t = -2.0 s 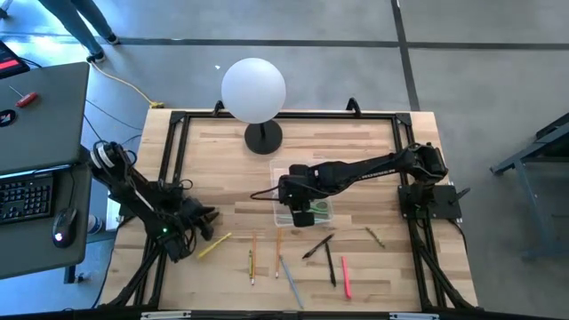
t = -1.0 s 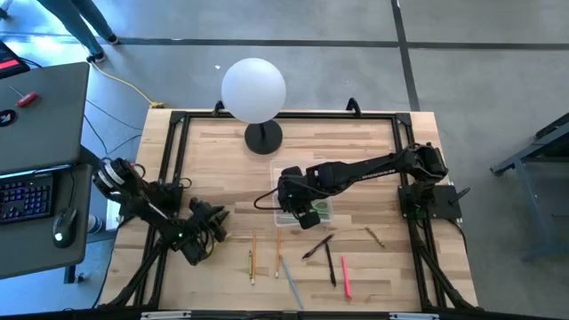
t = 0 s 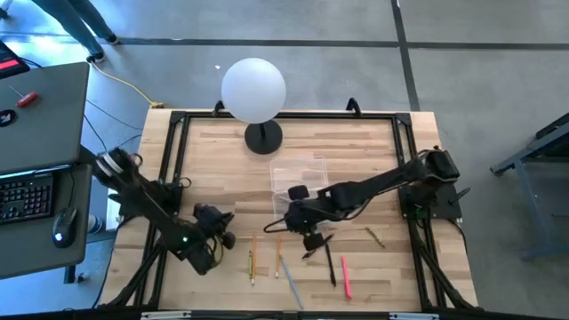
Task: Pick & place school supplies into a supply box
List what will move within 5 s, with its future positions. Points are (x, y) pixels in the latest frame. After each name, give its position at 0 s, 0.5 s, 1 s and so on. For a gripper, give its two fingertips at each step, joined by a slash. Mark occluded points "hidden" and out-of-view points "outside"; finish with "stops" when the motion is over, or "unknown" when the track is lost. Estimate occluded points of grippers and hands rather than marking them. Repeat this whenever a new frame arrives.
robot's left gripper: (233, 215)/(234, 216) (279, 210)/(280, 212) (310, 201)/(311, 204) (311, 196)/(314, 203) (270, 201)/(273, 205) (228, 232)/(232, 236) (214, 235)/(222, 240) (215, 236)/(221, 239) (214, 233)/(220, 236) (213, 235)/(219, 238) (211, 237)/(220, 241)
robot's right gripper: (291, 225)/(290, 219) (330, 225)/(328, 218) (344, 226)/(342, 219) stops

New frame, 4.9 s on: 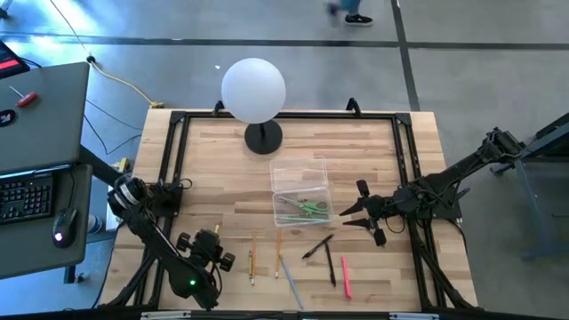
robot's left gripper: (213, 238)/(220, 241) (213, 236)/(224, 241) (209, 231)/(220, 235) (206, 230)/(216, 234) (213, 225)/(222, 229) (225, 221)/(225, 222) (240, 212)/(241, 212) (241, 224)/(245, 231) (213, 246)/(216, 250) (213, 235)/(218, 242) (220, 236)/(224, 245)

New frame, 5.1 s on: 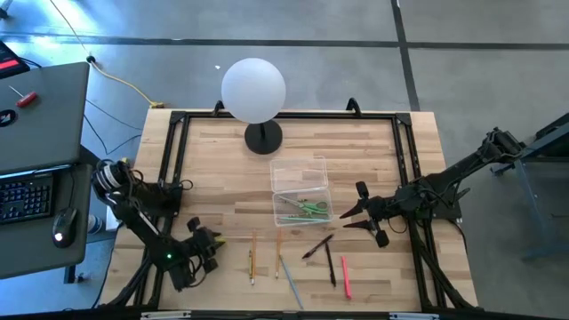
yellow pen: (206, 238) (206, 238) (207, 237) (211, 236) hidden hidden (217, 229) (221, 230) (222, 232) (226, 235) (229, 239)
robot's left gripper: (221, 233)/(224, 242) (223, 231)/(224, 235) (226, 228)/(228, 233) (228, 223)/(229, 228) (247, 217)/(248, 217) (237, 216)/(240, 224) (221, 224)/(224, 230) (226, 220)/(229, 226) (227, 223)/(230, 229) (231, 229)/(233, 233) (232, 227)/(236, 236)
robot's right gripper: (343, 226)/(341, 219) (343, 226)/(341, 220) (345, 230)/(342, 224) (346, 232)/(343, 225) (346, 232)/(343, 225) (349, 238)/(346, 232) stops

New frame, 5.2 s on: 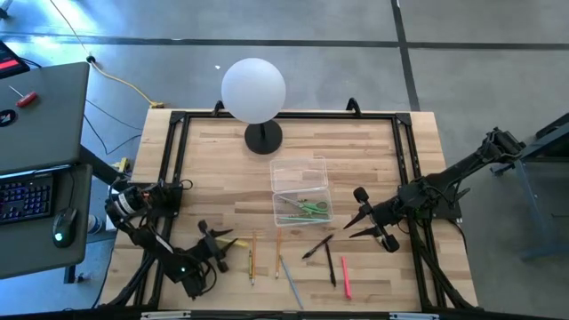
robot's left gripper: (233, 230)/(238, 239) (234, 238)/(239, 247) (261, 254)/(261, 265) (271, 228)/(271, 240) (271, 213)/(273, 224) stops
robot's right gripper: (349, 236)/(345, 230) (349, 236)/(345, 230) (347, 231)/(343, 225) (350, 236)/(347, 230) (363, 233)/(362, 228) (382, 242)/(382, 240) (374, 236)/(374, 235) (372, 235)/(372, 235) (371, 234)/(371, 234) (371, 234)/(371, 234) (369, 234)/(370, 228)

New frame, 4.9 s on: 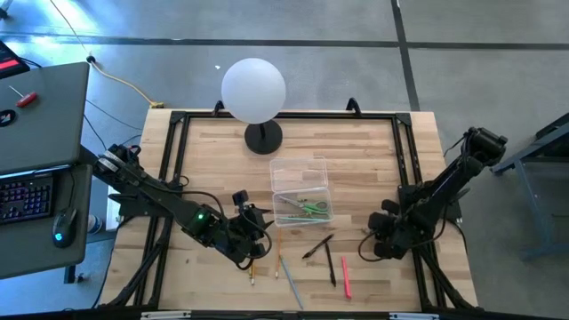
robot's right gripper: (369, 233)/(370, 229) (370, 233)/(371, 226) (366, 235)/(368, 227) (365, 236)/(367, 228) (362, 236)/(364, 228) (359, 235)/(361, 229) (359, 236)/(361, 230) (358, 237)/(359, 232) (358, 237)/(358, 231) (357, 233)/(358, 229) (358, 232)/(358, 231)

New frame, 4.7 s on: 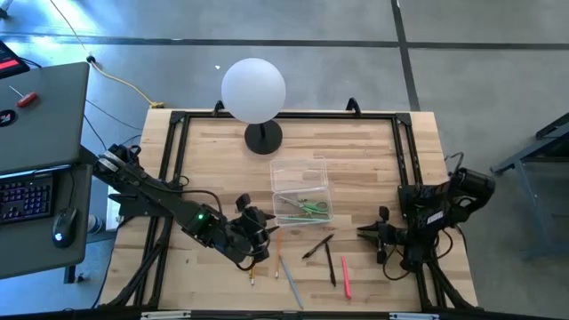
short olive pen: (372, 236) (371, 234) (352, 230) (315, 215) (303, 214) stops
robot's left gripper: (275, 217)/(279, 227) (276, 216)/(280, 227) (275, 231)/(278, 242) stops
robot's right gripper: (357, 234)/(358, 230) (357, 234)/(357, 232) (342, 233)/(342, 232) (303, 211)/(303, 211) (288, 215)/(288, 211) (304, 215)/(303, 209) (344, 228)/(342, 222) (350, 235)/(347, 228) (346, 230)/(344, 224) (335, 227)/(334, 221) (332, 243)/(330, 237)

